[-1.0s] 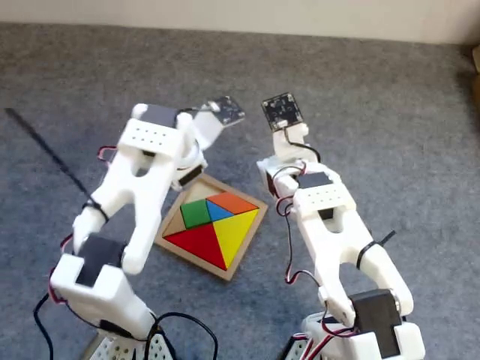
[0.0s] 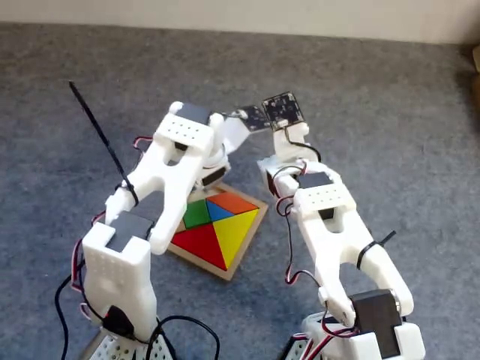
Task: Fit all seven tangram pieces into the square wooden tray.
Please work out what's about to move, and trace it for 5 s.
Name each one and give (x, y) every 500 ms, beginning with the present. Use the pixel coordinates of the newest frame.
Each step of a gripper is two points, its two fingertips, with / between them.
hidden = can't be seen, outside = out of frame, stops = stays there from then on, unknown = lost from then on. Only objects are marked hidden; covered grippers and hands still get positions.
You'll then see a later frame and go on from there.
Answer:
left gripper: (198, 186)/(183, 173) (210, 199)/(191, 184) (202, 187)/(184, 177) (196, 185)/(180, 174) (190, 182)/(176, 171) (189, 184)/(175, 172) (191, 188)/(177, 175) (185, 189)/(171, 177) (157, 197)/(146, 189) (145, 201)/(135, 197) (142, 186)/(132, 183)
right gripper: (273, 193)/(282, 191) (273, 193)/(282, 191) (273, 193)/(282, 191) (273, 194)/(282, 191) (273, 195)/(282, 192) (273, 196)/(282, 193) (273, 196)/(282, 193) (273, 196)/(282, 193) (275, 193)/(284, 190) (287, 181)/(296, 178) (303, 150)/(319, 152)

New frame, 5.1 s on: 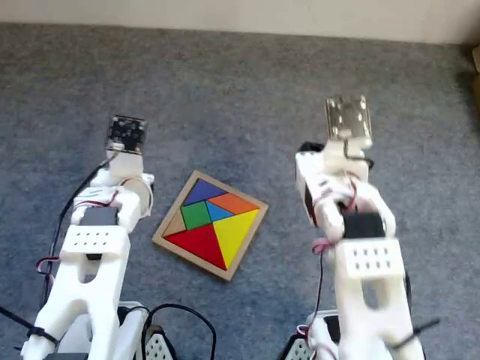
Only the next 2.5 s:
left gripper: (141, 183)/(132, 180) (139, 179)/(131, 177) (137, 176)/(130, 174) (136, 182)/(130, 182) (138, 226)/(132, 225) (138, 244)/(132, 242)
right gripper: (307, 144)/(323, 147) (310, 167)/(326, 171) (313, 190)/(328, 194) (314, 217)/(329, 222) (311, 254)/(325, 256) (311, 254)/(325, 256)

